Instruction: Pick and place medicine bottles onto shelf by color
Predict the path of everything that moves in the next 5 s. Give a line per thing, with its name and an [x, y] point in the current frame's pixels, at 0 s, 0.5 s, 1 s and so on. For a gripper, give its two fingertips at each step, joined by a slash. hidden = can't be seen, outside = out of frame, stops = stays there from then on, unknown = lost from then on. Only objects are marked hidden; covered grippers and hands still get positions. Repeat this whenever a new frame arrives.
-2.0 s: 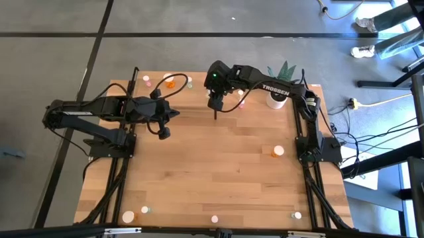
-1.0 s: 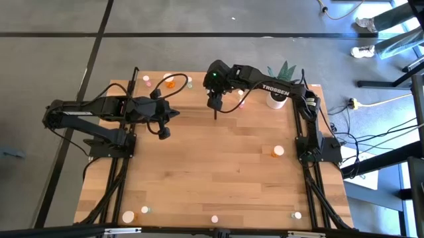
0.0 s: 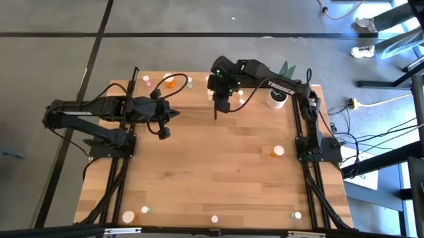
robot's left gripper: [179, 113]/[179, 113] [179, 113]/[179, 113] [179, 113]/[179, 113] [179, 113]/[179, 113] [179, 113]/[179, 113] [179, 113]/[179, 113] [168, 115]/[168, 115] [153, 137]/[153, 137] [141, 156]/[141, 156] [141, 184]/[141, 184] [133, 196]/[133, 196]
robot's right gripper: [213, 100]/[213, 97] [211, 102]/[211, 101] [211, 98]/[211, 98] [210, 99]/[210, 99] [210, 99]/[210, 99] [208, 95]/[208, 95] [205, 102]/[205, 101] [204, 126]/[204, 126] [207, 146]/[207, 146] [209, 157]/[209, 157] [207, 157]/[207, 157]

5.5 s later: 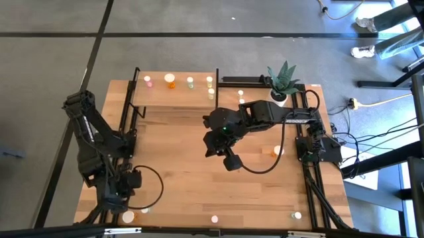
robot's left gripper: [134, 194]/[134, 194] [138, 193]/[138, 193] [139, 193]/[140, 201] [141, 198]/[142, 213] [145, 202]/[146, 217] [143, 202]/[146, 216] [145, 202]/[147, 215] [146, 203]/[147, 212] [146, 205]/[147, 210] [151, 197]/[152, 201] [158, 166]/[159, 170]

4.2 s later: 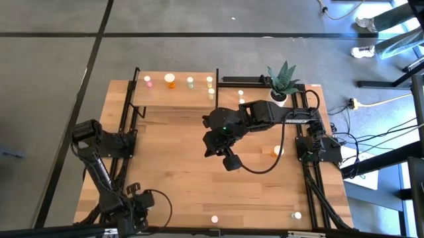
robot's left gripper: [147, 205]/[148, 209] [155, 187]/[156, 191] [160, 154]/[161, 157] [170, 134]/[170, 138] [178, 133]/[179, 137] [182, 136]/[183, 139] [189, 137]/[190, 140] [190, 138]/[191, 141] [192, 140]/[192, 143] [191, 139]/[193, 145] [191, 135]/[193, 144]
robot's right gripper: [206, 157]/[206, 156] [205, 157]/[204, 156] [197, 140]/[197, 139] [198, 120]/[198, 120] stops

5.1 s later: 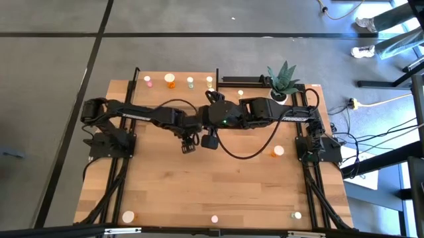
robot's left gripper: [191, 134]/[193, 142] [171, 123]/[175, 131] [158, 116]/[163, 123] [155, 115]/[159, 124] stops
robot's right gripper: [196, 120]/[196, 119] [195, 120]/[196, 119] [191, 120]/[191, 119] [196, 125]/[196, 124] [197, 133]/[198, 121] [193, 141]/[193, 129] [190, 145]/[189, 134] [190, 146]/[189, 135] [192, 150]/[191, 140] [192, 147]/[191, 139] [191, 147]/[191, 142]

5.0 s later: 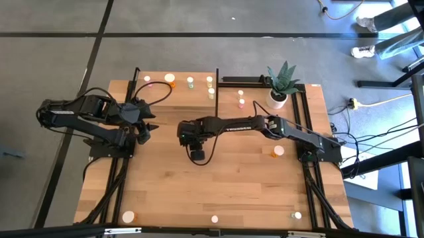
green bottle with white cap: hidden hidden [187, 122] [189, 106] [191, 96] [191, 96] hidden hidden hidden [191, 91] [192, 88]
robot's left gripper: [155, 118]/[158, 127] [155, 118]/[158, 127] [156, 118]/[159, 127] [157, 118]/[160, 126] [159, 112]/[164, 120] stops
robot's right gripper: [191, 147]/[191, 142] [187, 142]/[188, 138] [186, 124]/[187, 119] [187, 105]/[189, 101] [191, 98]/[193, 94] [192, 98]/[194, 94] [191, 98]/[193, 94] [190, 98]/[193, 93] [188, 96]/[191, 90] [190, 94]/[192, 88] [196, 108]/[196, 104]

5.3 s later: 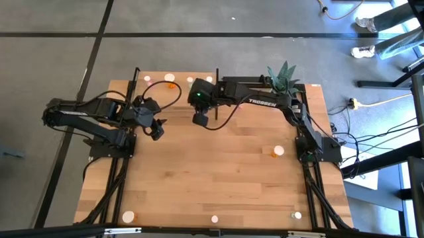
robot's left gripper: [161, 112]/[166, 120] [161, 112]/[166, 120] [161, 112]/[166, 120] [161, 112]/[166, 120] [161, 112]/[166, 120] [161, 111]/[166, 120] [161, 112]/[166, 120] [160, 112]/[165, 120] [155, 120]/[160, 129] [150, 127]/[153, 135] [146, 143]/[147, 152]
robot's right gripper: [194, 106]/[194, 106] [196, 103]/[196, 103] [192, 101]/[192, 101] [196, 105]/[196, 105] [195, 98]/[195, 98] [196, 98]/[196, 98] [193, 95]/[193, 95] [193, 94]/[193, 94] [194, 104]/[194, 104] [214, 125]/[214, 125] [222, 135]/[222, 134]

